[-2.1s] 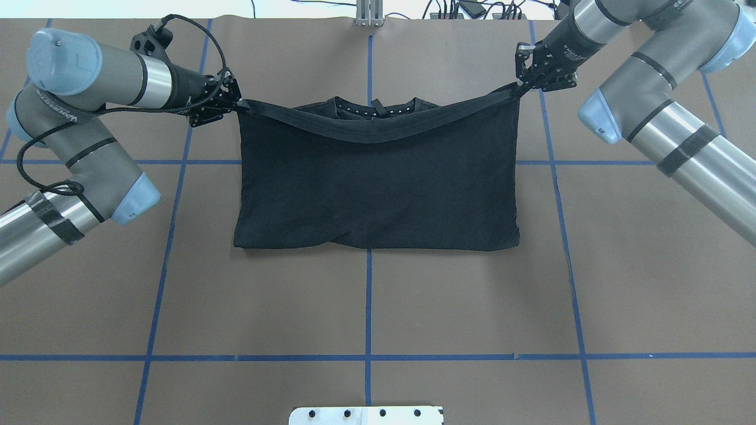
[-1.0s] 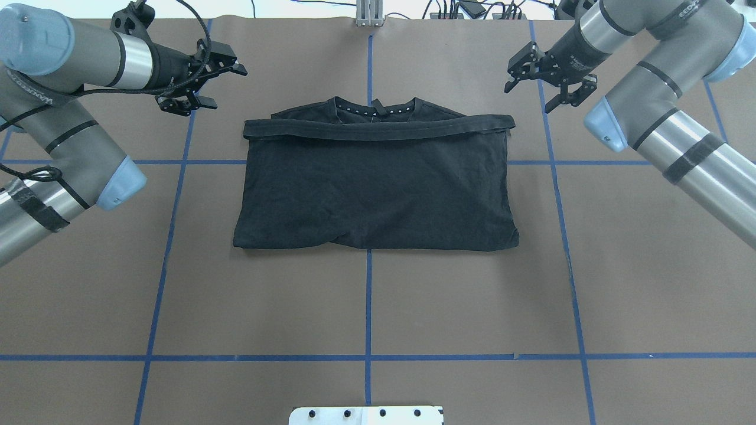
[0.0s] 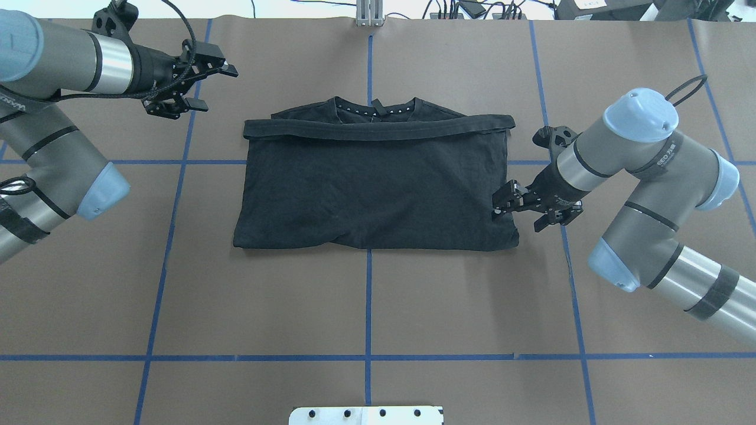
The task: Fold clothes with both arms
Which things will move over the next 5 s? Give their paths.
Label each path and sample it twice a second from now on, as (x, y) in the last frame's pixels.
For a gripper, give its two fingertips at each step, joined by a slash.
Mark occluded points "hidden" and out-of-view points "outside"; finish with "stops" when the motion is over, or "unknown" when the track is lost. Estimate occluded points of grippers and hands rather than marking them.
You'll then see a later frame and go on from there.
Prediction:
black T-shirt: (377, 181) (377, 181) (377, 181) (377, 181) (378, 187) (387, 225) (396, 263) (401, 279) stops
robot's left gripper: (207, 105)/(235, 74) (203, 109)/(231, 78) (200, 112)/(228, 81) (197, 113)/(225, 83) (193, 116)/(220, 85) (184, 123)/(211, 92) (177, 131)/(204, 100) (195, 155)/(224, 127) (224, 222)/(254, 199) (233, 245)/(264, 223) (238, 247)/(267, 226)
robot's right gripper: (494, 218)/(532, 227) (487, 230)/(524, 237) (488, 234)/(522, 240) (495, 237)/(510, 240) (501, 247)/(502, 247) (495, 318)/(497, 318) (473, 401)/(475, 401) (453, 386)/(472, 390) (454, 293)/(499, 310) (458, 266)/(503, 284) (460, 261)/(505, 280)

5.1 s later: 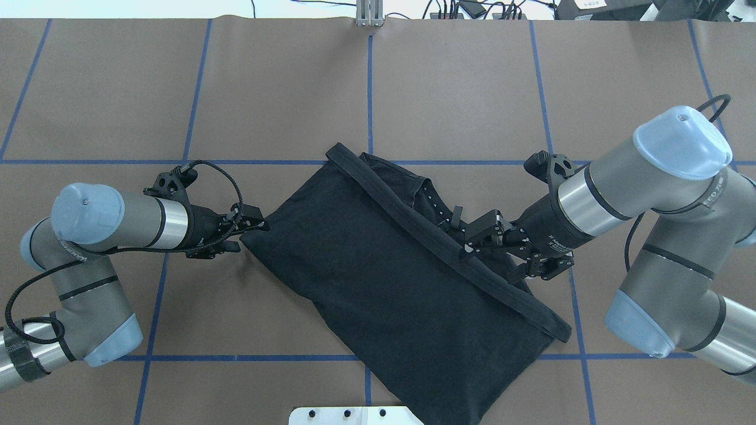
black T-shirt: (404, 283) (404, 283) (404, 283) (405, 283) (402, 273) (381, 248) (374, 226) (372, 220) stops
robot's left gripper: (239, 247)/(267, 227) (245, 246)/(268, 230) (246, 245)/(268, 231) (260, 238)/(261, 238) (255, 199)/(255, 199) (268, 133)/(269, 133) (304, 93)/(305, 92) (313, 79)/(314, 78) (305, 78)/(327, 63) (252, 104)/(288, 86) (195, 135)/(234, 123)
robot's right gripper: (461, 259)/(505, 278) (464, 253)/(508, 273) (465, 252)/(509, 272) (465, 251)/(509, 271) (465, 245)/(509, 266) (465, 236)/(508, 257) (465, 227)/(508, 248) (466, 222)/(509, 243) (459, 214)/(501, 234) (447, 235)/(492, 240) (425, 265)/(472, 256)

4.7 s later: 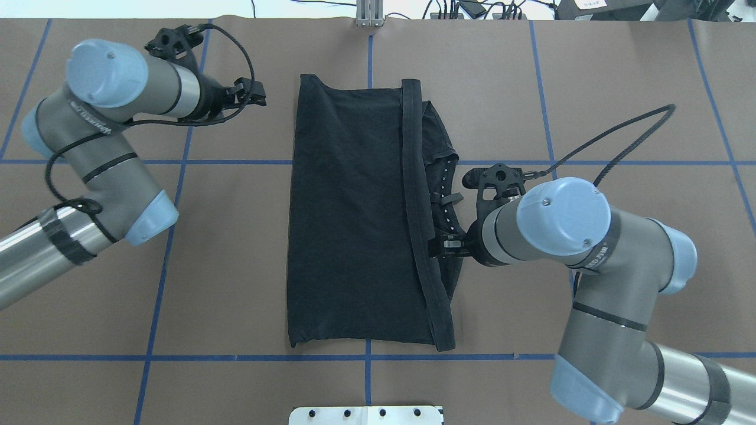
robot's left gripper: (224, 118)/(262, 103) (187, 140)/(228, 128) (186, 142)/(226, 130) (187, 143)/(227, 132) stops
robot's right gripper: (439, 251)/(486, 249) (416, 268)/(461, 257) (407, 271)/(451, 259) (417, 273)/(460, 262) (420, 273)/(463, 262) (433, 266)/(476, 255) (469, 259)/(512, 246) (478, 249)/(522, 236) (449, 264)/(492, 249) (440, 273)/(481, 257) (449, 277)/(490, 261)

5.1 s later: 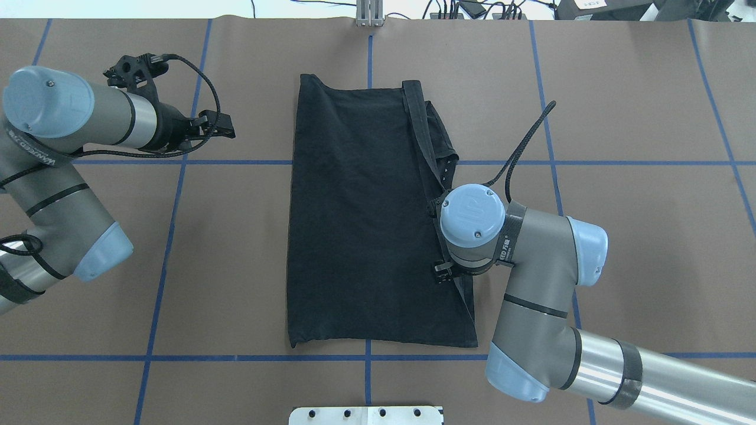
robot's left gripper: (192, 146)/(231, 134) (194, 144)/(234, 132) (195, 144)/(235, 132) (197, 141)/(237, 129) (200, 132)/(240, 120) (205, 125)/(246, 113) (209, 122)/(250, 110) stops
robot's right gripper: (452, 277)/(493, 262) (467, 274)/(509, 259) (491, 258)/(534, 244) (460, 228)/(504, 215) (426, 206)/(467, 192) (432, 194)/(471, 179) (447, 178)/(484, 162) (471, 152)/(509, 135) (446, 154)/(484, 138) (430, 184)/(468, 167) (431, 207)/(468, 190)

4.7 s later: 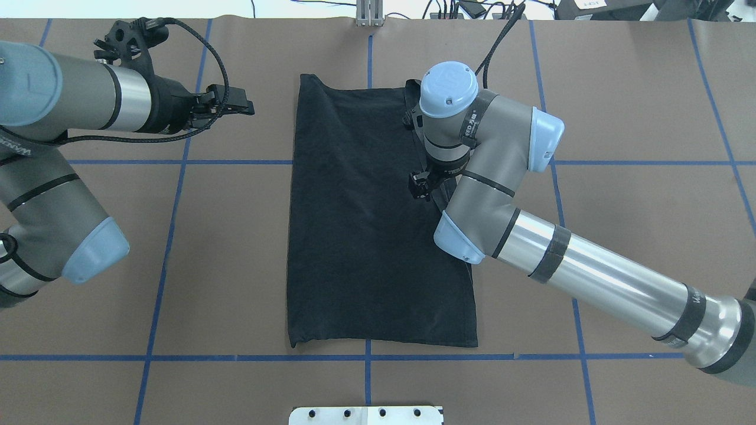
robot's right gripper: (428, 197)/(466, 180) (434, 210)/(471, 192) (443, 211)/(480, 193) (468, 194)/(506, 178) (478, 169)/(517, 153) (439, 158)/(477, 141) (426, 163)/(462, 146) (427, 171)/(462, 154) (441, 161)/(476, 144) (474, 130)/(509, 113) (454, 109)/(492, 97)

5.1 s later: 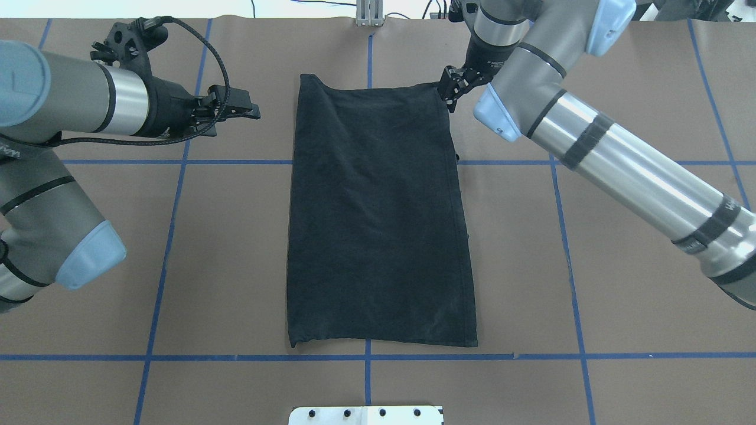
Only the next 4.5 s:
robot's left gripper: (217, 130)/(258, 114) (249, 197)/(287, 171) (247, 261)/(280, 235) (254, 294)/(287, 269) (262, 314)/(296, 289) (280, 327)/(312, 304) (285, 335)/(316, 314) (288, 338)/(317, 318) (295, 338)/(322, 319) (312, 327)/(315, 325)
robot's right gripper: (452, 111)/(492, 102) (490, 149)/(534, 146) (521, 196)/(566, 194) (509, 231)/(553, 228) (517, 251)/(558, 248) (513, 256)/(554, 256) stops

